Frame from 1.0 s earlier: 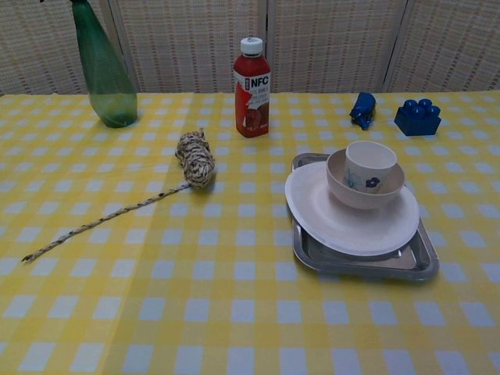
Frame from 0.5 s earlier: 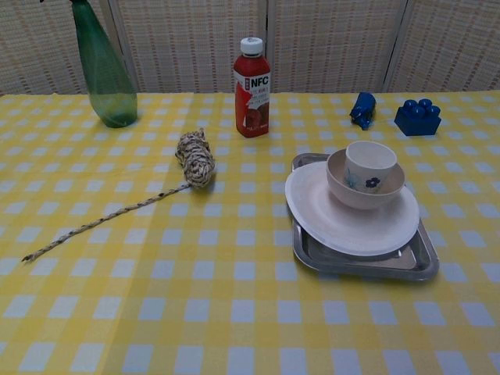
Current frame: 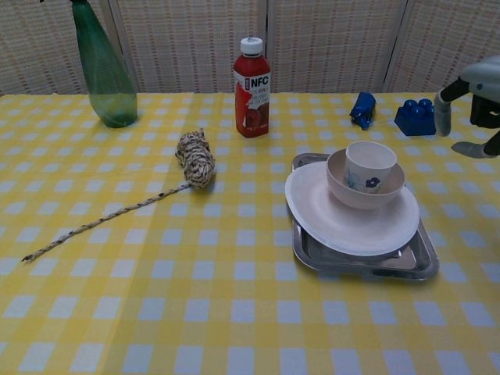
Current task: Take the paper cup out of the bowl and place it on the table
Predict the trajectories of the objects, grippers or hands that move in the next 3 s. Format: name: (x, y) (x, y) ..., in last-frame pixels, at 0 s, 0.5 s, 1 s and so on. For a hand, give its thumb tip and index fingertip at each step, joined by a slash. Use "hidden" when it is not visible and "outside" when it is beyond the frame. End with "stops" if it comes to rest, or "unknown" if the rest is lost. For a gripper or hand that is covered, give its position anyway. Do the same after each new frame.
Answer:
white paper cup with flower print: (368, 170) (368, 170) (365, 163) (358, 144) (301, 145) (240, 183) (222, 201)
robot hand: (453, 147)/(444, 134) (397, 171)/(384, 155) (387, 174)/(378, 159) (372, 159)/(372, 147) (314, 161)/(315, 149) (252, 199)/(251, 187) (266, 189)/(234, 144)

